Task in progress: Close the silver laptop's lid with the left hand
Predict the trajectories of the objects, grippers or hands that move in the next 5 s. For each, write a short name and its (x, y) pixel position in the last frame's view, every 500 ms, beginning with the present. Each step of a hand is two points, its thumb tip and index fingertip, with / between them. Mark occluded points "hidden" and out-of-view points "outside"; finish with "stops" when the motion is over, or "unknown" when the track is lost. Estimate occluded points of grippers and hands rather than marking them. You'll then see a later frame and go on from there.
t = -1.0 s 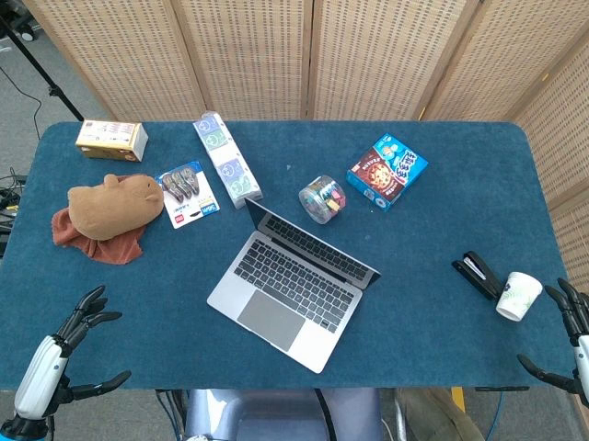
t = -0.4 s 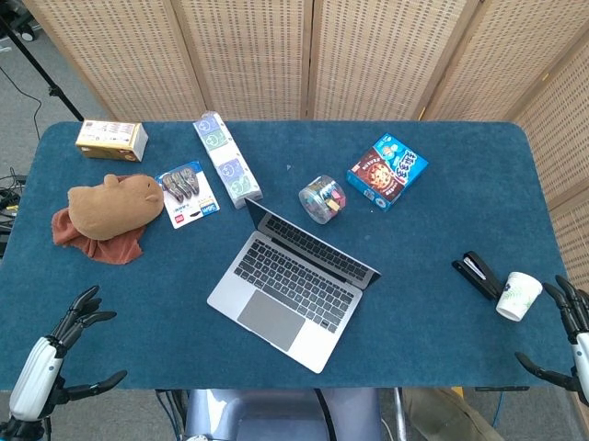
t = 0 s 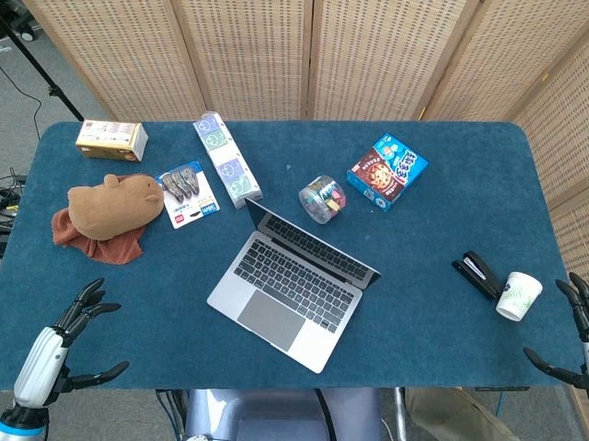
silver laptop: (291, 287) (291, 287) (291, 287) (291, 287) (291, 287) (291, 287) (291, 287) (291, 287) (289, 291) (287, 297) (285, 300)
left robot hand: (129, 364)/(121, 306) (143, 339)/(147, 278) (160, 305)/(182, 239) (192, 274)/(226, 214) (229, 264)/(266, 205) (260, 266)/(297, 210) (283, 270)/(323, 217) (281, 287)/(322, 237) (279, 293)/(319, 249) (271, 307)/(306, 272) (263, 327)/(297, 297)
right robot hand: (525, 348)/(557, 281) (541, 350)/(581, 284) (554, 354)/(587, 288) (571, 357)/(587, 292) (586, 365)/(587, 300) outside outside outside outside outside outside

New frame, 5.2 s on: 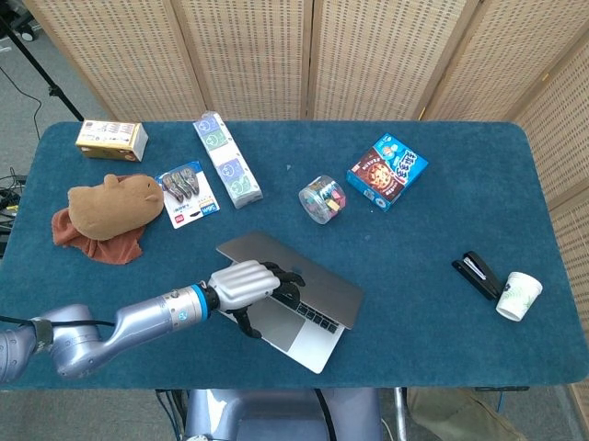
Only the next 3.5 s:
left robot hand: (260, 336)/(295, 307) (253, 359)/(289, 329) (244, 376)/(279, 346) (232, 384)/(266, 356) (227, 387)/(260, 358) (233, 358)/(266, 326) (185, 296)/(204, 242) (115, 326)/(102, 268)
right robot hand: outside outside outside outside outside outside (583, 352)/(587, 287) (560, 345)/(587, 278)

